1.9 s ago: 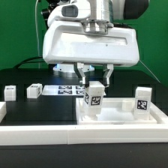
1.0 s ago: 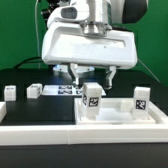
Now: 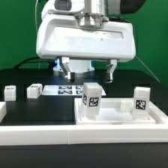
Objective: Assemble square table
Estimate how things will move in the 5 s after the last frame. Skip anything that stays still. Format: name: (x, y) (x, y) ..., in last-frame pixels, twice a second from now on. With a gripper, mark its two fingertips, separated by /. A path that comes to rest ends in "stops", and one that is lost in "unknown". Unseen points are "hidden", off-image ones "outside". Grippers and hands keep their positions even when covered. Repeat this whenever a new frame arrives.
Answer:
white table leg: (92, 100) (92, 100) (92, 100) (91, 100) (90, 101) (92, 101) (95, 101) (96, 101) (97, 102) stops
white table leg: (141, 103) (141, 103) (141, 103) (141, 103) (141, 103) (144, 103) (145, 101) stops
gripper: (73, 82)/(104, 82) (77, 88)/(107, 86) (78, 95)/(107, 90) (81, 94)/(101, 91) (84, 94)/(98, 92) (85, 94)/(99, 93) (87, 93)/(101, 94) (88, 92)/(99, 95) (84, 91)/(103, 97) (83, 93)/(114, 96) (83, 95)/(116, 95)

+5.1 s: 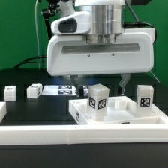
white square tabletop: (112, 112) (112, 112) (112, 112) (112, 112) (113, 112) (114, 112) (119, 113) stops
white table leg: (145, 101) (145, 101) (145, 101) (145, 101) (145, 101) (146, 102) (150, 104) stops
gripper: (83, 96)/(116, 94) (84, 97)/(113, 93) (87, 97)/(108, 93) (91, 96)/(103, 94) (89, 96)/(104, 95) (88, 95)/(102, 97) (89, 95)/(99, 97) (91, 94)/(97, 97) (87, 93)/(102, 99) (80, 95)/(110, 98) (80, 97)/(113, 97)

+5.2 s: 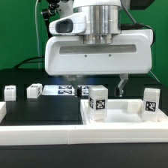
gripper: (81, 97)/(114, 96) (82, 97)/(113, 95) (90, 97)/(104, 96) (90, 97)/(104, 97) (90, 96)/(101, 98) (91, 96)/(97, 99) (97, 96)/(98, 99) (98, 96)/(99, 100) (94, 95)/(107, 102) (90, 97)/(114, 101) (88, 97)/(119, 99)

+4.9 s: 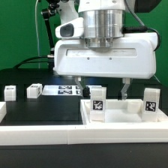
gripper: (89, 97)/(119, 99) (84, 98)/(116, 98) (82, 98)/(108, 97) (89, 98)/(103, 98) (90, 99)/(103, 100) (92, 98)/(102, 101) (96, 98)/(99, 101) (98, 98)/(98, 102) (97, 97)/(99, 104) (90, 98)/(106, 103) (87, 98)/(112, 101)

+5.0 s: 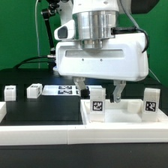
gripper: (87, 98)/(112, 101) (84, 99)/(115, 100) (81, 100)/(113, 99) (89, 100)/(104, 100) (90, 99)/(104, 100) (91, 99)/(101, 101) (96, 99)/(100, 102) (98, 99)/(98, 102) (97, 97)/(104, 104) (92, 98)/(110, 103) (85, 98)/(113, 101)

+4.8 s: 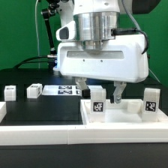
white table leg: (98, 106) (98, 106) (96, 106) (96, 106) (96, 106) (97, 106) (98, 106) (96, 106) (95, 106) stops
gripper: (88, 98)/(113, 102) (82, 99)/(113, 101) (79, 100)/(110, 100) (87, 100)/(102, 100) (88, 99)/(101, 101) (93, 99)/(101, 102) (97, 99)/(99, 102) (98, 99)/(96, 102) (98, 98)/(95, 103) (104, 92)/(104, 97) (106, 87)/(107, 92)

